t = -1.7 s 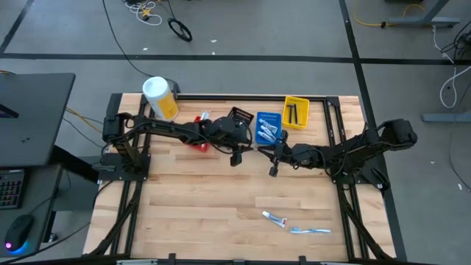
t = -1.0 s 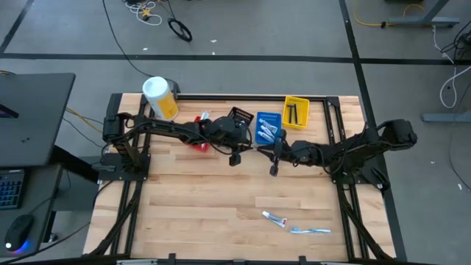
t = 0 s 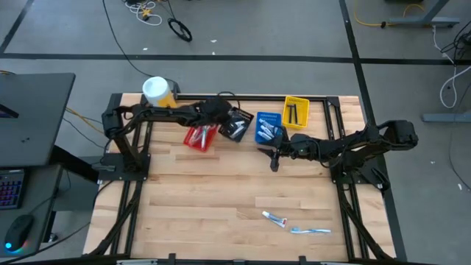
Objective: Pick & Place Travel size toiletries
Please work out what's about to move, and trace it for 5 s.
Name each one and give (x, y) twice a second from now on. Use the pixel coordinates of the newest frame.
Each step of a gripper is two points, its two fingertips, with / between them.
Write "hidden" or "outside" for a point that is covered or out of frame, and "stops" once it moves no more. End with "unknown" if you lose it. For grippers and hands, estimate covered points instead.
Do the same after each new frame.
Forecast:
small toothpaste tube: (274, 219) (274, 219) (274, 219) (274, 219) (274, 219) (274, 218) (273, 210) (267, 179) (267, 162) (267, 146) (267, 133)
robot's left gripper: (230, 115)/(231, 117) (232, 120)/(234, 122) (231, 119)/(234, 124) (237, 118)/(241, 125) (239, 140)/(241, 148) (235, 158)/(237, 166) (232, 152)/(235, 159) (232, 153)/(235, 160) (232, 158)/(235, 164) stops
robot's right gripper: (258, 149)/(260, 143) (258, 161)/(258, 155) (262, 180)/(261, 173) (271, 203)/(270, 195) (273, 218)/(272, 210) (274, 221)/(274, 214) (273, 217)/(273, 213) (263, 173)/(264, 169) (271, 131)/(273, 128) (267, 132)/(268, 128) (262, 135)/(265, 127)

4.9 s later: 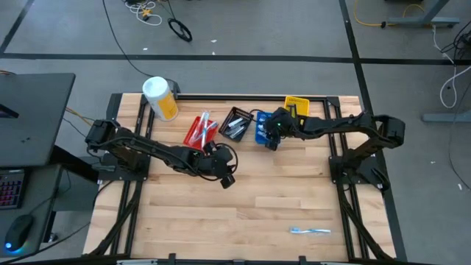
blue and white toothbrush: (311, 231) (311, 231) (311, 231) (311, 231) (311, 231) (308, 226) (293, 204) (273, 178) (264, 166) (261, 165) (259, 164)
robot's left gripper: (232, 158)/(235, 165) (232, 153)/(235, 160) (233, 158)/(235, 166) (234, 156)/(235, 164) (235, 148)/(237, 156) (235, 148)/(237, 155) (235, 149)/(237, 156) (245, 166)/(245, 174) (248, 160)/(250, 168) (251, 159)/(252, 167) (253, 161)/(253, 164)
robot's right gripper: (264, 132)/(266, 125) (278, 172)/(278, 163) (287, 210)/(286, 201) (299, 228)/(299, 220) (305, 235)/(304, 228) (303, 231)/(302, 228) (279, 205)/(278, 202) (260, 176)/(260, 176) (249, 160)/(249, 160) stops

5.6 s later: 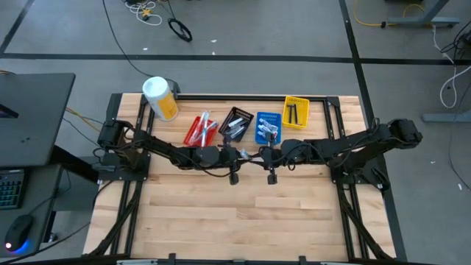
blue and white toothbrush: (257, 162) (214, 130) (209, 131) (203, 133) (200, 133) stops
robot's left gripper: (252, 157)/(252, 158) (235, 134)/(236, 135) (200, 124)/(201, 124) (201, 131)/(202, 132) (200, 125)/(203, 129) (197, 114)/(201, 118) (197, 121)/(199, 127) (189, 128)/(191, 134) (183, 131)/(184, 137) (184, 138)/(185, 143) (186, 142)/(187, 147)
robot's right gripper: (250, 162)/(250, 158) (264, 150)/(265, 147) (262, 150)/(263, 146) (262, 150)/(263, 146) (262, 150)/(263, 146) (258, 145)/(259, 141) (276, 137)/(277, 134) (289, 145)/(290, 141) (302, 147)/(302, 144) (299, 151)/(299, 148) (297, 144)/(297, 141)

